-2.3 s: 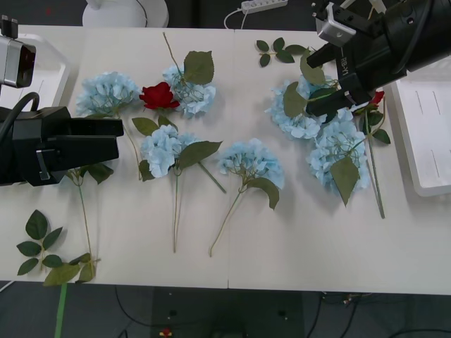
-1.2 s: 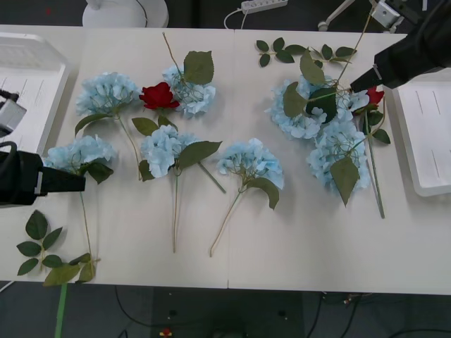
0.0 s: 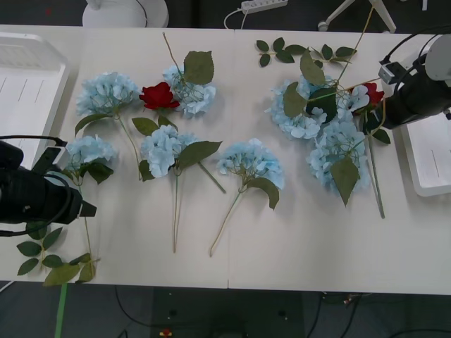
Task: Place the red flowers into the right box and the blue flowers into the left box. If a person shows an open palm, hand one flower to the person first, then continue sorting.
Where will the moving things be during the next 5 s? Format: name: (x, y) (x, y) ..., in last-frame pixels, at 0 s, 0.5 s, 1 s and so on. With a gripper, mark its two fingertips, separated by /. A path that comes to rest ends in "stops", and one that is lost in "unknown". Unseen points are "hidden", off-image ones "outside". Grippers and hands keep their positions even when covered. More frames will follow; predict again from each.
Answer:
blue hydrangea: (78, 176) (78, 176) (80, 175) (82, 173) (91, 171) (83, 131) (28, 39) (11, 41) (8, 71) (11, 97) (11, 97)
red rose: (373, 127) (373, 127) (373, 127) (370, 127) (368, 128) (377, 120) (399, 95) hidden hidden (448, 61) (444, 65)
blue hydrangea: (334, 86) (334, 86) (334, 87) (333, 88) (333, 88) (326, 86) (310, 83) (313, 83) stops
green leaf sprig: (51, 252) (51, 252) (51, 252) (50, 252) (44, 252) (38, 251) stops
robot's left gripper: (91, 212)/(53, 207) (106, 216)/(69, 211) (117, 219)/(83, 213) (108, 214)/(86, 210) (96, 209)/(95, 209) (112, 196)/(112, 195) (24, 91)/(23, 91) outside outside outside (50, 110)/(13, 119)
robot's right gripper: (371, 125)/(404, 114) (354, 132)/(387, 122) (345, 136)/(376, 126) (345, 140)/(375, 131) (363, 137)/(366, 137) (352, 133)/(353, 133) (391, 105)/(393, 105) outside outside outside outside

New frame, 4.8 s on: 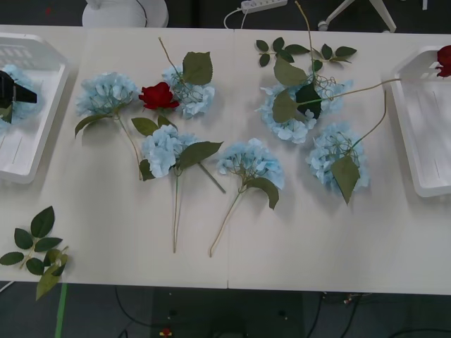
red rose: (445, 62) (434, 82) (428, 93) (428, 93) (428, 93) (428, 93) (428, 93) (428, 93) hidden hidden hidden
blue hydrangea: (109, 107) (109, 107) (109, 107) (109, 107) (109, 107) (109, 107) (113, 106) (118, 104) hidden hidden hidden
blue hydrangea: (342, 154) (342, 154) (342, 154) (342, 154) (341, 155) (338, 161) (336, 163) (337, 162) (339, 167) (341, 172) (340, 133)
robot's left gripper: (30, 98)/outside (74, 128)/(40, 149) (114, 138)/(76, 150) (141, 142)/(106, 152) (142, 139)/(109, 147) (141, 141)/(113, 142) (128, 141)/(127, 141) (110, 130)/(110, 130) outside outside outside
robot's right gripper: outside outside outside (416, 104)/outside (359, 124)/(398, 140) (347, 151)/(387, 168) (331, 141)/(370, 159) (329, 149)/(367, 168) (319, 165)/(354, 182) (335, 183)/(337, 184) (343, 187)/(345, 187)

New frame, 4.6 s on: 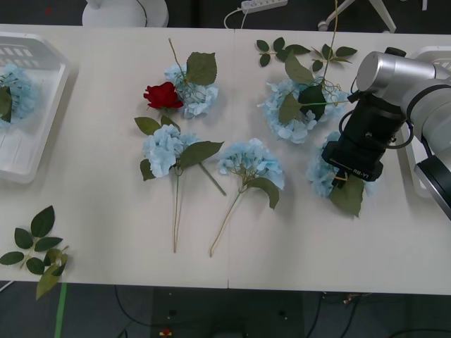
blue hydrangea: (341, 173) (339, 123) (338, 73) (310, 41) (244, 36) (177, 31) (159, 37) stops
robot's left gripper: outside outside outside (36, 170)/outside (123, 204)/(87, 201) (154, 191)/(119, 187) (179, 148)/(153, 156) (188, 128)/(166, 143) (205, 115)/(183, 132) (241, 102)/(220, 121) (254, 99)/(238, 115)
robot's right gripper: (335, 183)/(337, 184) (349, 178)/(351, 178) (374, 110)/(376, 110) (317, 34)/(318, 34) (239, 26)/(239, 26) (167, 29)/(168, 29) (153, 46)/(154, 45) stops

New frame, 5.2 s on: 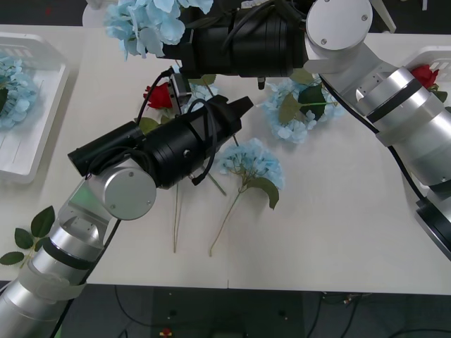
blue hydrangea: (161, 37) (146, 40) (95, 41) (15, 60) hidden hidden (11, 88) stops
robot's left gripper: (249, 101)/(241, 109) (245, 100)/(245, 101) (214, 95)/(214, 96) (84, 88)/(83, 89) outside outside outside outside (79, 179)/(48, 185) (155, 200)/(123, 199) (192, 196)/(158, 197)
robot's right gripper: (155, 45)/(156, 45) (155, 43)/(157, 43) (145, 46)/(167, 36) (150, 38)/(171, 32) outside/(222, 15) outside outside outside/(344, 32) (356, 38)/(340, 67) (331, 55)/(315, 83) (313, 64)/(298, 91)

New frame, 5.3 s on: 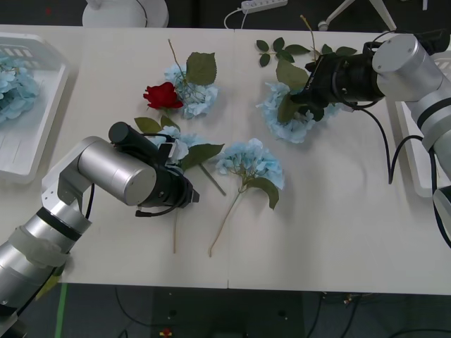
blue hydrangea: (176, 167) (179, 167) (180, 167) (167, 157) (84, 104) hidden hidden (6, 148) stops
blue hydrangea: (311, 86) (303, 92) (299, 99) (298, 88) (280, 50) (238, 42) (180, 38) (120, 35) (95, 37) stops
blue hydrangea: (292, 112) (289, 118) (291, 130) (303, 141) (301, 139) (295, 128) stops
robot's left gripper: (196, 197)/(162, 195) (197, 193)/(166, 184) (189, 191)/(176, 187) (180, 187)/(180, 187) (80, 138)/(80, 138) outside outside outside outside (46, 162)/(24, 165) (109, 174)/(100, 185)
robot's right gripper: (306, 68)/(293, 95) (294, 86)/(294, 87) (290, 96)/(290, 97) (305, 94)/(305, 95) (280, 62)/(281, 64) (249, 52)/(250, 53) (217, 45)/(218, 44) (143, 30)/(144, 29) (120, 40)/(121, 39) stops

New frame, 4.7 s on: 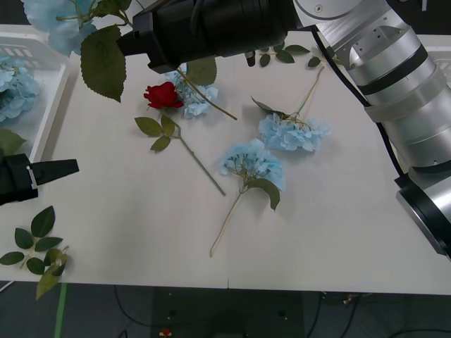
blue hydrangea: (95, 37) (94, 38) (94, 38) (95, 37) (96, 36) (97, 35) (98, 34) (104, 30) (105, 34) (104, 39) (18, 28)
robot's left gripper: (71, 165)/(55, 170) (137, 184)/(128, 198) (170, 149)/(170, 171) (195, 113)/(194, 138) (217, 92)/(208, 115) (234, 76)/(220, 97) (242, 79)/(231, 94) (240, 84)/(239, 85) (238, 84)/(238, 85) (229, 82)/(229, 82) (120, 57)/(120, 57)
robot's right gripper: (120, 41)/(121, 40) (119, 44)/(120, 43) (120, 43)/(121, 43) (121, 43)/(122, 42) (120, 41)/(122, 40) (122, 40)/(123, 40) (122, 39)/(124, 38) (123, 38)/(124, 37) (118, 41)/(129, 34) (107, 45)/(136, 30) (158, 59)/(181, 43)

